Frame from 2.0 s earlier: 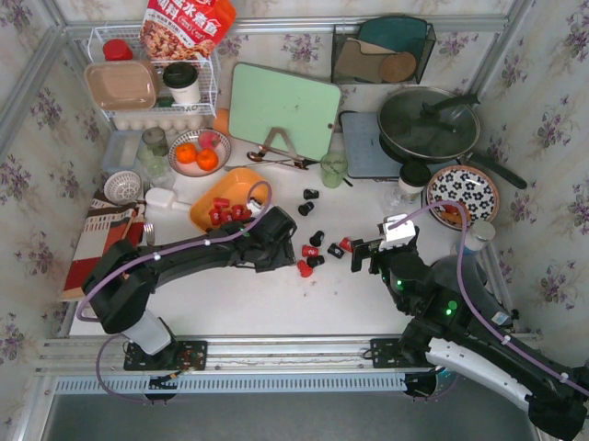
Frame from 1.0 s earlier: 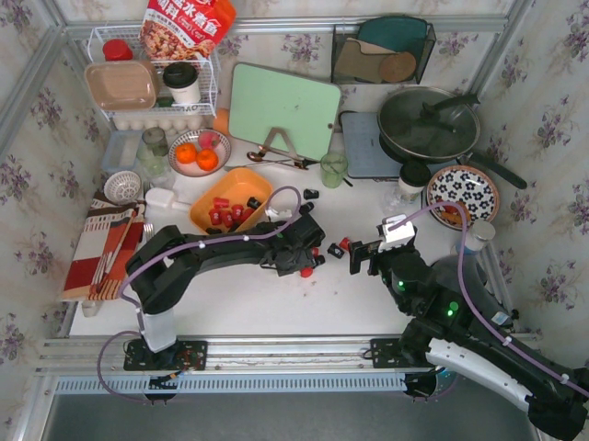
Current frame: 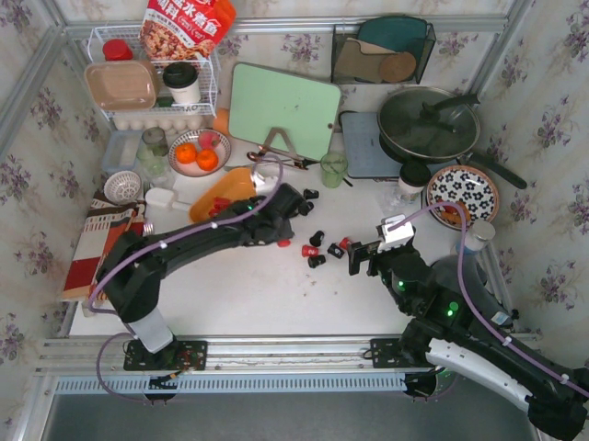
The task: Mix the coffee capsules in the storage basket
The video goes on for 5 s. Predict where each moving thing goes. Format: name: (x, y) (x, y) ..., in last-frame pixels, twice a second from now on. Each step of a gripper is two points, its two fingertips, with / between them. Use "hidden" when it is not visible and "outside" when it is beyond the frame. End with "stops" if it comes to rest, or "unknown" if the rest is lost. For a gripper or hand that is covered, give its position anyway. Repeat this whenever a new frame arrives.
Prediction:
red coffee capsule: (283, 241) (237, 201) (233, 196) hidden (234, 196) (234, 196) (234, 196) (234, 196) (234, 196) (234, 196) hidden
red coffee capsule: (310, 251) (310, 251) (310, 251) (310, 251) (310, 251) (310, 251) (310, 251) (309, 252) (307, 250) (302, 245) (241, 207)
robot's left gripper: (280, 234)/(287, 233) (226, 192)/(233, 191) (221, 187)/(236, 186) (234, 201)/(255, 201) (272, 229)/(291, 235) (292, 246)/(317, 252) (298, 244)/(320, 250) (298, 247)/(319, 254) (301, 247)/(317, 252) (297, 242)/(312, 246) (240, 207)/(255, 206)

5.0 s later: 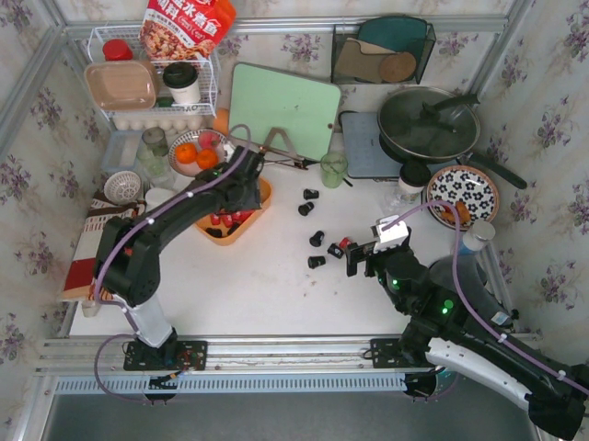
red coffee capsule: (241, 208) (237, 193) (244, 196) stops
black coffee capsule: (317, 261) (317, 261) (317, 261) (317, 261) (317, 261) (317, 261) (313, 258) (302, 249) (286, 234) (255, 197) (256, 191)
robot's left gripper: (241, 208)/(256, 207) (227, 193)/(244, 191) (226, 195)/(248, 192) (211, 211)/(235, 207) (194, 224)/(219, 223) (181, 230)/(207, 229) stops
robot's right gripper: (346, 246)/(380, 235) (345, 247)/(379, 236) (344, 248)/(377, 237) (322, 252)/(353, 238) (301, 261)/(329, 250) (303, 265)/(327, 255) (305, 263)/(322, 257) (305, 257)/(314, 254) (285, 233)/(298, 228) (246, 187)/(258, 181) (249, 184)/(266, 180)

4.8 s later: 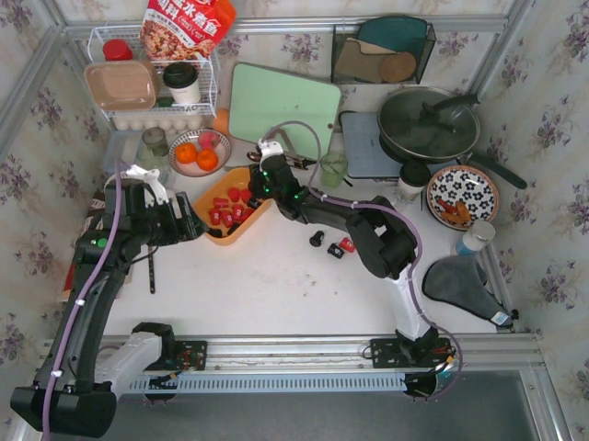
black coffee capsule: (317, 239) (317, 239) (317, 239) hidden hidden hidden hidden hidden (238, 186) stops
robot's right gripper: (251, 184)/(262, 181) (249, 184)/(272, 178) (284, 203)/(309, 197) (303, 230)/(327, 226) (308, 238)/(324, 235) (304, 230)/(315, 228) (259, 188)/(269, 185) (240, 182)/(260, 172) (259, 188)/(282, 178) (303, 223)/(326, 216) (322, 249)/(342, 244)

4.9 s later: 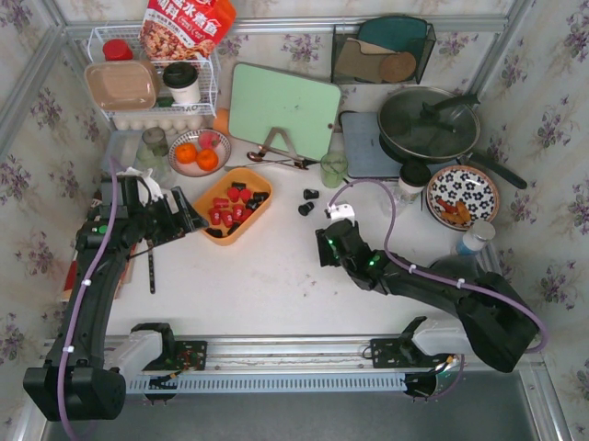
robot's left gripper: (186, 232)/(207, 223) (185, 233)/(208, 223) (185, 233)/(208, 223) (185, 233)/(208, 223) (203, 232)/(226, 226) (243, 232)/(267, 248) (286, 223)/(301, 254) (306, 222)/(319, 253) (307, 222)/(318, 243) (308, 228)/(316, 243) (280, 214)/(291, 227)
robot's right gripper: (322, 249)/(342, 244) (322, 251)/(342, 245) (322, 251)/(338, 246) (322, 249)/(332, 246) (312, 240)/(322, 238) (303, 221)/(313, 219) (301, 219)/(310, 219) (304, 220)/(313, 220) (304, 223)/(312, 224) (301, 220)/(316, 223) (312, 211)/(333, 212)

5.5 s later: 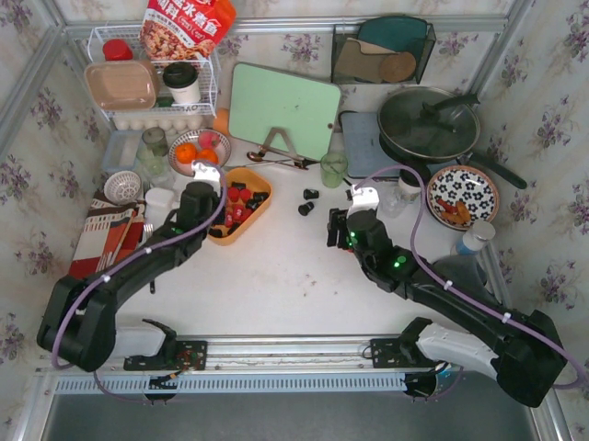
red coffee capsule: (347, 244) hidden hidden hidden hidden hidden hidden (305, 234) (297, 240) stops
robot's left gripper: (207, 204)/(222, 206) (199, 220)/(215, 218) (191, 215)/(220, 209) (184, 211)/(216, 206) (177, 219)/(211, 218) (181, 224)/(214, 224) (197, 225)/(227, 225) (239, 226)/(260, 234) (274, 230)/(291, 243) (294, 235)/(305, 245) (297, 236)/(303, 241)
robot's right gripper: (329, 224)/(352, 221) (328, 233)/(352, 230) (333, 236)/(357, 236) (336, 241)/(359, 243) (338, 240)/(358, 246) (341, 240)/(351, 243) (320, 229)/(333, 226) (301, 240)/(310, 226) (292, 248)/(299, 232) (293, 250)/(300, 235) (293, 254)/(302, 233)

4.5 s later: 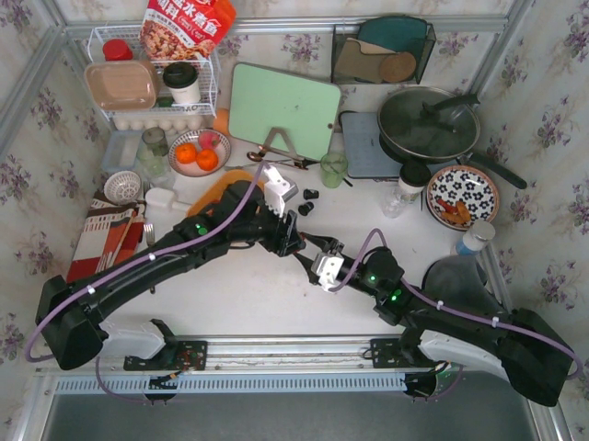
red coffee capsule: (298, 241) (296, 240) hidden (223, 231) stops
black coffee capsule: (306, 209) (306, 209) (306, 209) (306, 209) (306, 209) hidden hidden hidden hidden (229, 215) (223, 222)
robot's left gripper: (294, 235)/(305, 245) (296, 236)/(302, 240) (241, 211)/(248, 213) (222, 222)/(229, 222) (209, 226)/(231, 225) (202, 209)/(227, 208) (179, 220)/(211, 227) (169, 227)/(202, 235) (165, 227)/(198, 233) stops
robot's right gripper: (293, 250)/(300, 235) (293, 255)/(303, 232) (302, 249)/(325, 221) (308, 218)/(339, 207) (296, 211)/(319, 209) (297, 200)/(314, 202) (303, 206)/(316, 208) (305, 209)/(315, 211) (261, 196)/(273, 193) (222, 210)/(234, 204) (228, 208)/(246, 199)

